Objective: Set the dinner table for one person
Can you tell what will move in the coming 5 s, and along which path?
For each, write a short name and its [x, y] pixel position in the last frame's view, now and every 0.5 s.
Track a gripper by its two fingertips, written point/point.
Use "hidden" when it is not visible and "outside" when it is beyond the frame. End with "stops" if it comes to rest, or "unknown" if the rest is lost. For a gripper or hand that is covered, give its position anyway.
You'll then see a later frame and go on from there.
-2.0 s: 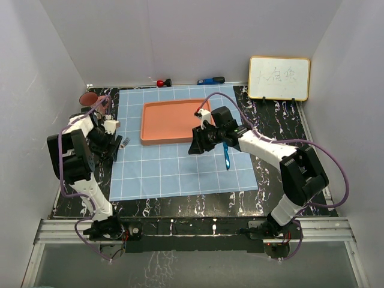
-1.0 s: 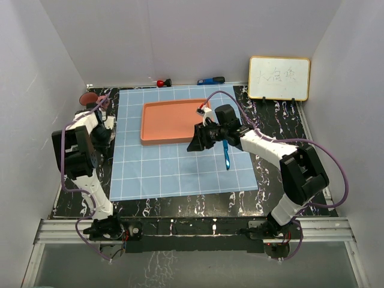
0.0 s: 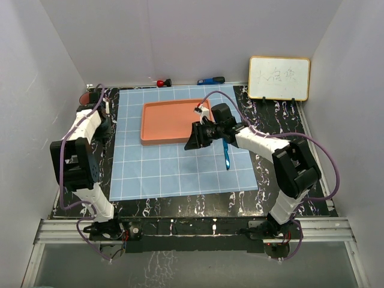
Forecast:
black-handled fork: [105, 135] [121, 134] [131, 137] [133, 140] stops
robot's left gripper: [104, 142]/[105, 142] [120, 138]/[121, 138] [132, 141]/[134, 141] [133, 144]/[135, 144] [133, 144]/[135, 144] [130, 144]/[140, 143] [118, 131]/[134, 128] [115, 119]/[129, 116] [114, 123]/[130, 119] [115, 123]/[132, 119] [117, 124]/[132, 120]
robot's right gripper: [184, 148]/[188, 147] [183, 148]/[187, 147] [183, 148]/[187, 147] [183, 149]/[187, 148] [183, 149]/[187, 148] [183, 149]/[188, 148] [191, 135]/[203, 131] [200, 124]/[218, 121] [211, 143]/[229, 141] [215, 156]/[233, 154] [217, 158]/[234, 156]

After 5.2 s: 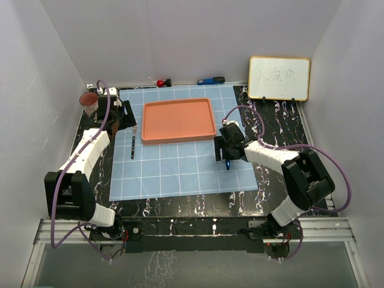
blue knife: [226, 151] [226, 151] [226, 151] [225, 151] [224, 148] [222, 143] [223, 138] [223, 134] stops
robot's right gripper: [219, 157]/[234, 155] [220, 156]/[232, 155] [221, 156]/[230, 155] [224, 156]/[229, 155] [224, 154]/[228, 153] [221, 147]/[225, 147] [223, 142]/[226, 141] [224, 140]/[227, 139] [223, 138]/[231, 137] [223, 134]/[232, 133] [215, 118]/[224, 117]

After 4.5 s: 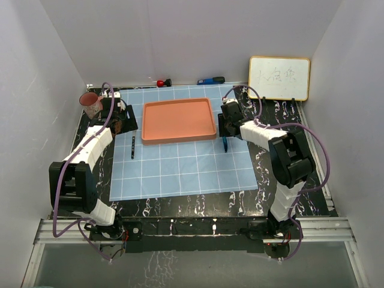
pink mug: [93, 106] [93, 106] [94, 106] [95, 106] [95, 106] [95, 106] [97, 104] [107, 102] [119, 91] [168, 90] [188, 98]
robot's left gripper: [119, 130]/[134, 126] [114, 128]/[130, 123] [81, 104]/[100, 99] [86, 92]/[103, 90] [92, 95]/[108, 92] [99, 96]/[101, 96] [99, 96]/[100, 96] [111, 90]/[112, 90] [119, 80]/[121, 80] [172, 81]/[173, 81] [194, 91]/[195, 91]
robot's right gripper: [223, 133]/[232, 132] [214, 117]/[223, 116] [203, 108]/[211, 107] [204, 119]/[212, 118] [204, 120]/[211, 118] [204, 121]/[211, 119] [205, 126]/[212, 125] [205, 127]/[211, 125] [204, 126]/[211, 125] [207, 125]/[213, 123] [212, 121]/[219, 120]

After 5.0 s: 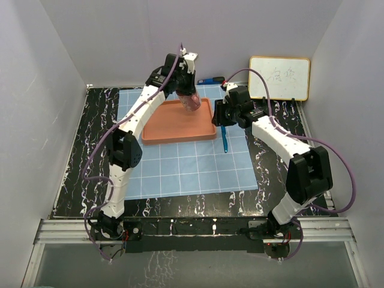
pink mug: [189, 98] [208, 107] [221, 113] [230, 118] [239, 127] [245, 134] [247, 136] stops
robot's left gripper: [195, 91]/[196, 92] [217, 103]/[218, 103] [227, 107]/[228, 108] [236, 112]/[237, 113] [243, 126]/[244, 127] [249, 128]/[253, 131] [249, 130]/[255, 135] [213, 107]/[226, 113] [155, 98]/[173, 100] [141, 100]/[159, 99] [139, 107]/[157, 105]
robot's right gripper: [213, 121]/[220, 120] [221, 115]/[229, 115] [223, 114]/[232, 114] [229, 118]/[238, 118] [244, 115]/[256, 116] [250, 115]/[265, 116] [251, 117]/[268, 118] [231, 104]/[253, 106] [262, 115]/[284, 121] [265, 119]/[286, 125] [257, 129]/[274, 134]

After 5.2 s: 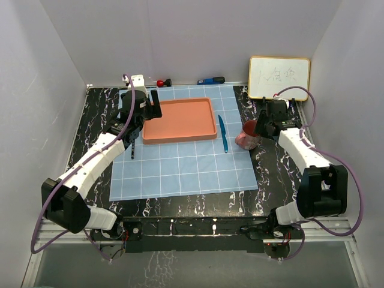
pink mug: [249, 135] [247, 137] [246, 129] [234, 113] [228, 104] [225, 99] [224, 98] [224, 98] hidden hidden hidden
robot's left gripper: [140, 107]/[158, 105] [140, 109]/[157, 107] [137, 110]/[155, 108] [133, 111]/[150, 108] [131, 110]/[148, 108] [129, 111]/[146, 108] [130, 111]/[147, 108] [135, 114]/[151, 111] [134, 116]/[151, 113] [134, 118]/[151, 115] [134, 121]/[151, 118]
robot's right gripper: [258, 131]/[269, 135] [260, 132]/[262, 132] [257, 122]/[258, 122] [245, 106]/[247, 106] [238, 96]/[240, 96] [234, 91]/[237, 92] [232, 81]/[237, 82] [208, 105]/[209, 105] [201, 110]/[202, 110] [207, 101]/[209, 101] [214, 106]/[216, 106]

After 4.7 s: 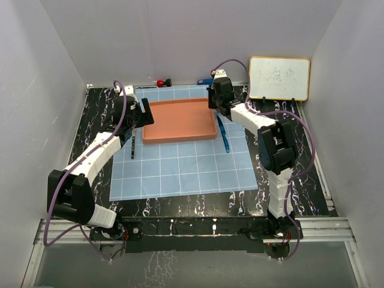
robot's left gripper: [134, 119]/[151, 115] [133, 125]/[151, 121] [130, 122]/[148, 118] [127, 124]/[146, 119] [125, 124]/[144, 120] [125, 125]/[144, 120] [128, 128]/[146, 123] [131, 128]/[147, 125] [135, 124]/[150, 121] [137, 125]/[152, 122] [139, 125]/[152, 122]
robot's right gripper: [210, 101]/[211, 101] [217, 107]/[218, 107] [224, 107]/[225, 106] [231, 107]/[233, 107] [244, 107]/[245, 107] [237, 106]/[245, 105] [224, 95]/[232, 95] [216, 106]/[222, 106] [209, 118]/[215, 117] [210, 119]/[216, 118] [211, 121]/[217, 120]

